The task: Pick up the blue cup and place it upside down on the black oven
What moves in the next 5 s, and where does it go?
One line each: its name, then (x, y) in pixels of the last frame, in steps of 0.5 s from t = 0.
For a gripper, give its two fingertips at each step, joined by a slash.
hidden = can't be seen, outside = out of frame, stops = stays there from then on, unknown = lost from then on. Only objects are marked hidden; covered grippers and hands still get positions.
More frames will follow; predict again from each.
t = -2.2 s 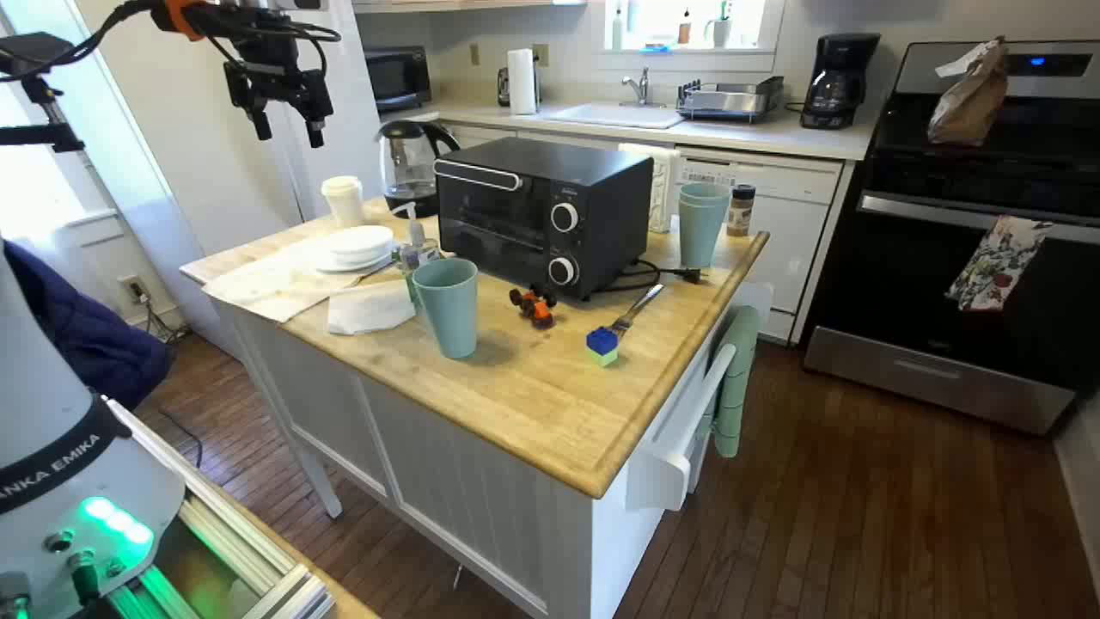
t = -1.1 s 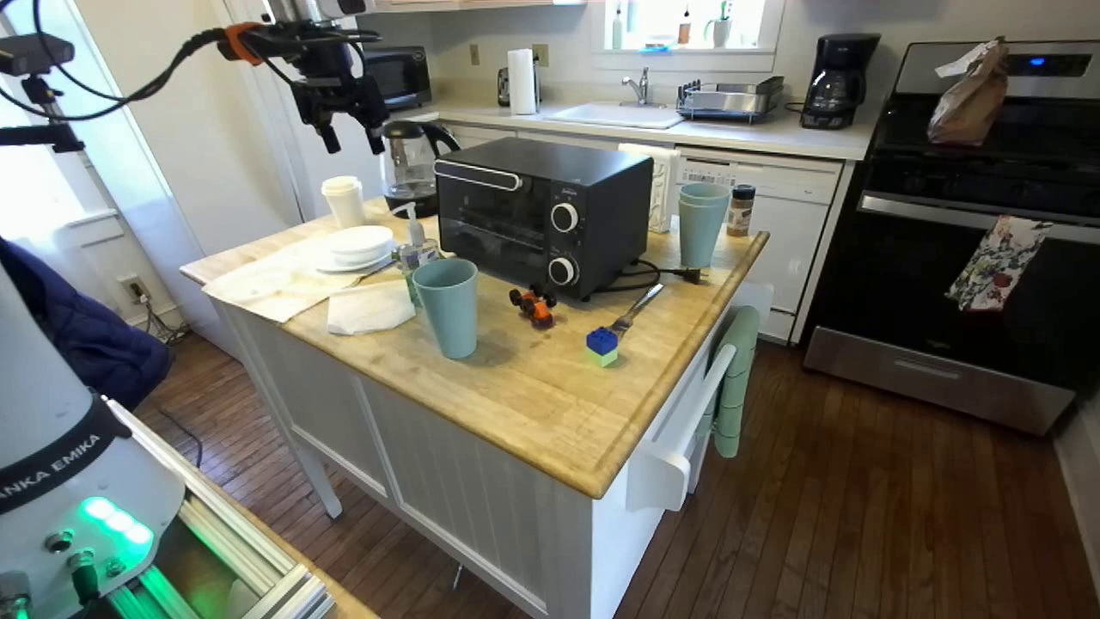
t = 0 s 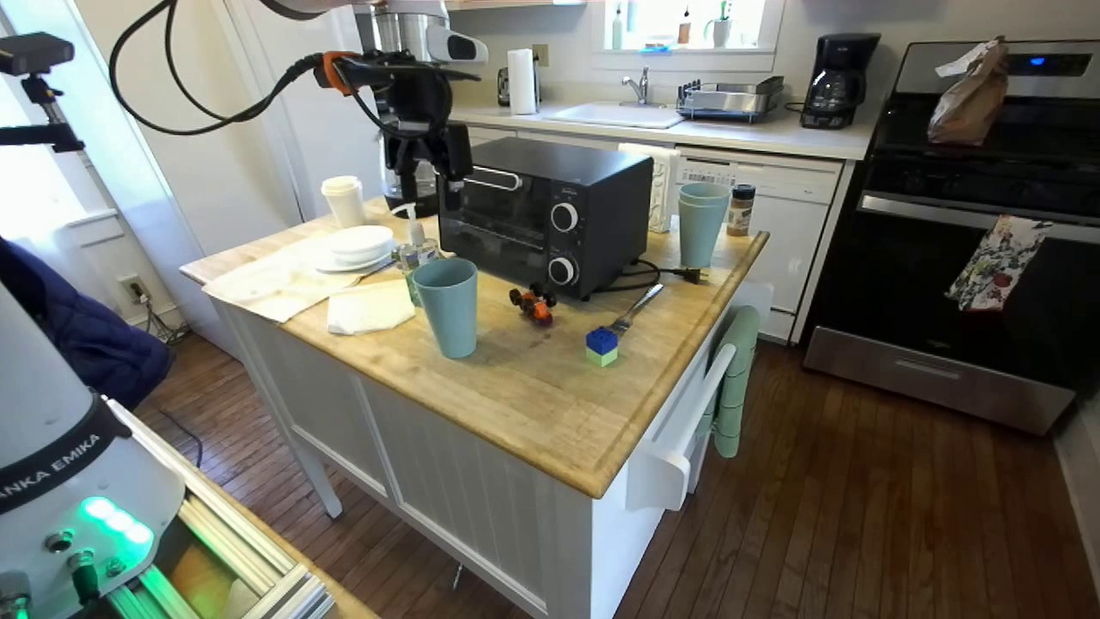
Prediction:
light blue plastic cup: (449, 306) (449, 306) (449, 306) (448, 306) (447, 306) (448, 306) (460, 307) (472, 308) (452, 316) (433, 323) (431, 319)
gripper: (454, 208)/(415, 202) (466, 245)/(420, 236) (472, 256)/(425, 247) (478, 300)/(428, 287) (497, 308)/(448, 289) (519, 312)/(472, 295) (538, 323)/(492, 309) (543, 347)/(500, 328) (518, 351)/(486, 322) (508, 355)/(485, 321) (520, 341)/(498, 307)

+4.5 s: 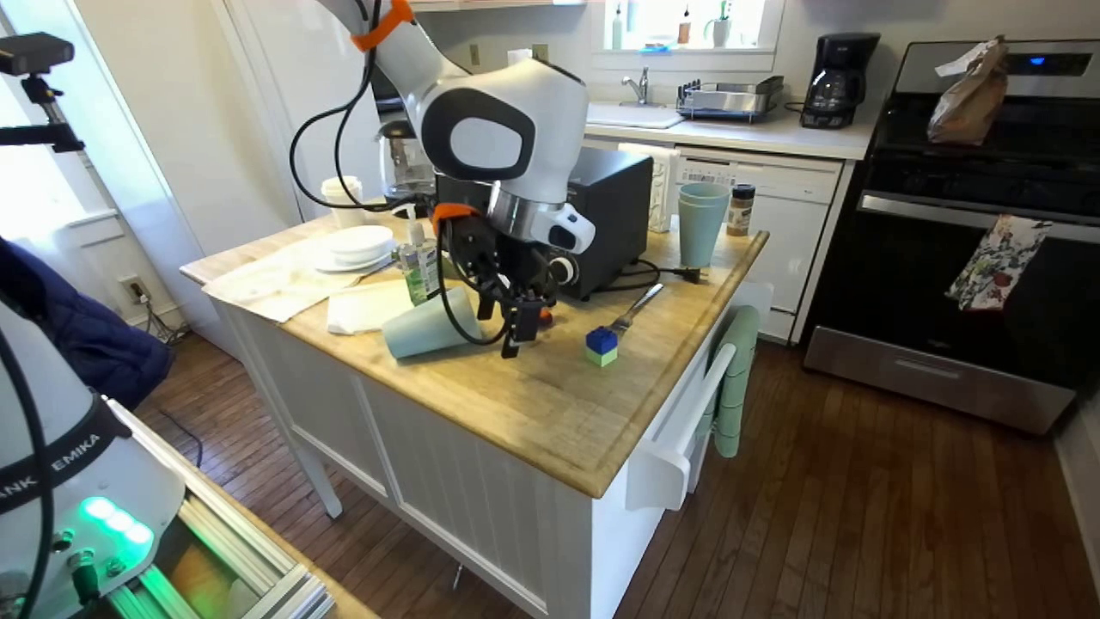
light blue plastic cup: (433, 323) (431, 319) (429, 313) (422, 304) (418, 301) (418, 301) (418, 301) (418, 301) (420, 301) stops
gripper: (508, 356)/(485, 322) (520, 339)/(498, 305) (516, 298)/(488, 270) (474, 286)/(448, 258) (426, 311)/(405, 280) (409, 313)/(387, 283) (411, 315)/(385, 288) (420, 313)/(393, 285) (419, 311)/(400, 291) (423, 317)/(398, 293) (424, 327)/(402, 307)

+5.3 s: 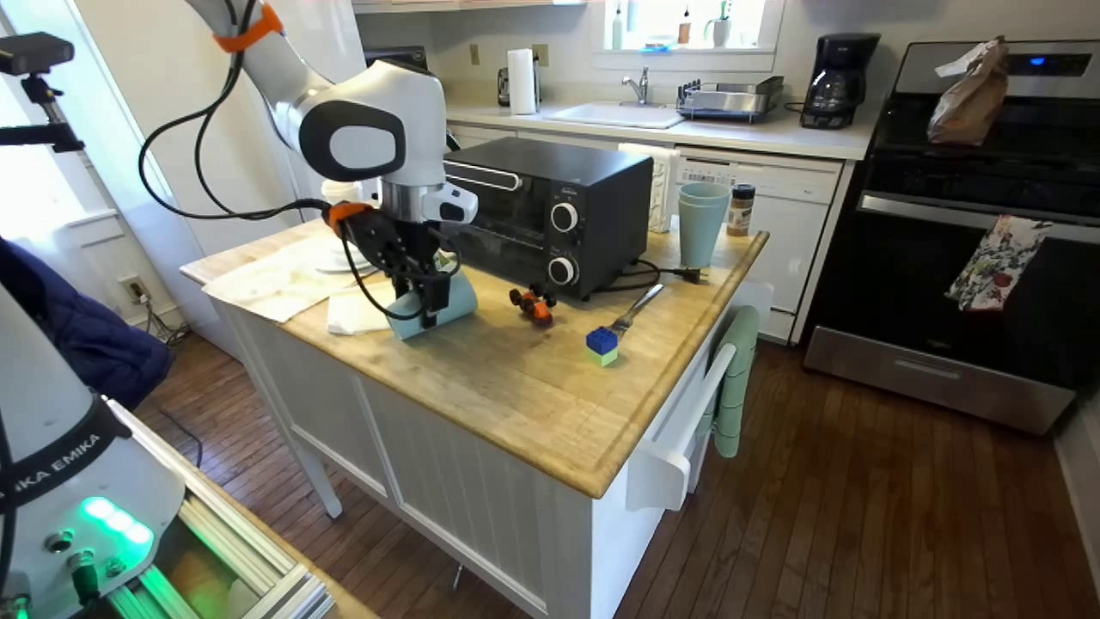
light blue plastic cup: (431, 304) (462, 298) (478, 289) (473, 284) (457, 267) (454, 258) (452, 249) (456, 232) (459, 212) (457, 184) (457, 182)
gripper: (429, 325)/(405, 307) (464, 318)/(432, 308) (482, 304)/(447, 300) (480, 302)/(444, 298) (458, 279)/(424, 268) (455, 273)/(421, 259) (453, 267)/(423, 251) (450, 255)/(428, 233) (445, 231)/(431, 205) (439, 202)/(432, 172) (438, 200)/(432, 170)

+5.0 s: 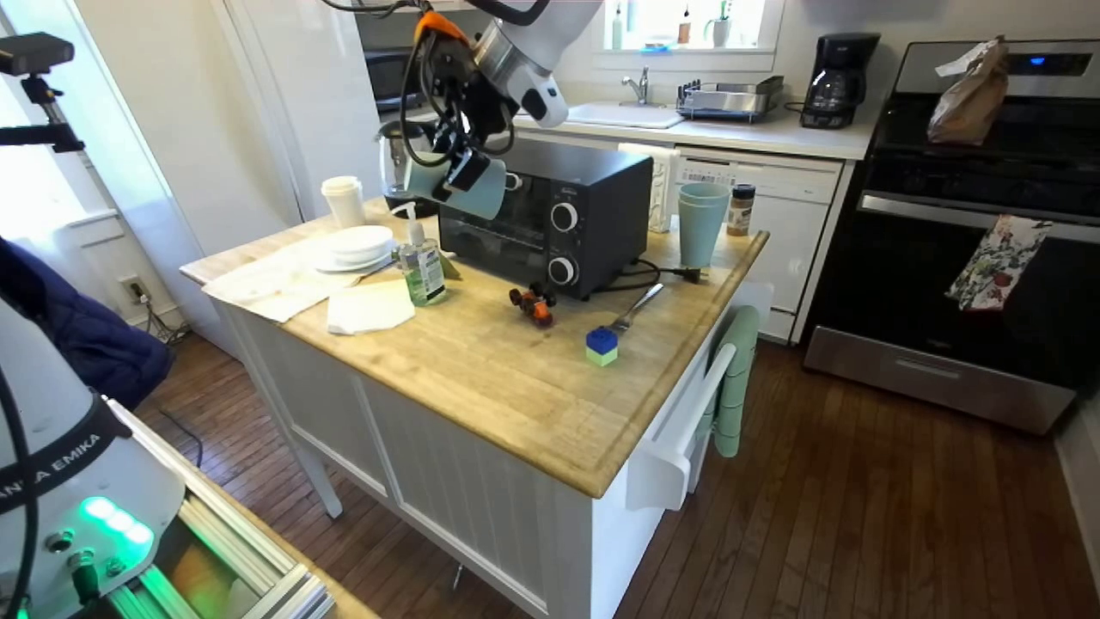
light blue plastic cup: (457, 182) (457, 158) (468, 133) (481, 127) (495, 122) (507, 118) (514, 121) (519, 124) stops
gripper: (438, 200)/(432, 170) (429, 168)/(433, 136) (434, 137)/(450, 107) (440, 101)/(465, 77) (461, 99)/(492, 81) (479, 108)/(511, 93) (488, 113)/(521, 100) (490, 112)/(524, 100) (488, 115)/(531, 98) (492, 102)/(535, 84) (494, 55)/(537, 31)

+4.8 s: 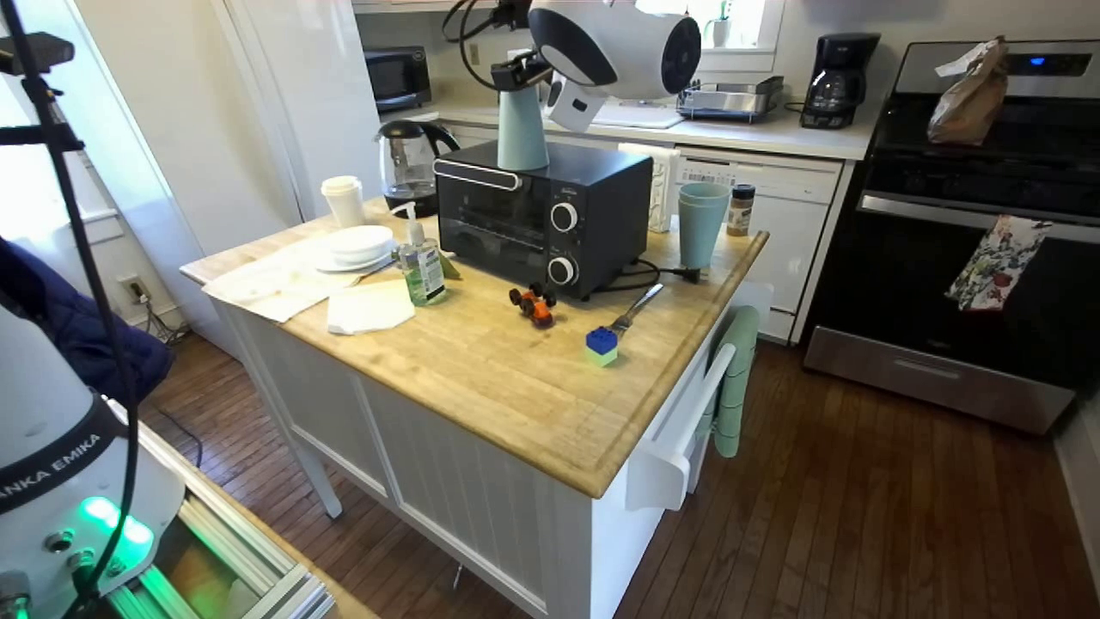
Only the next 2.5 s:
gripper: (494, 74)/(537, 53) (489, 45)/(527, 16) (475, 42)/(499, 7) (473, 56)/(479, 20) (494, 57)/(479, 26) (527, 43)/(494, 17)

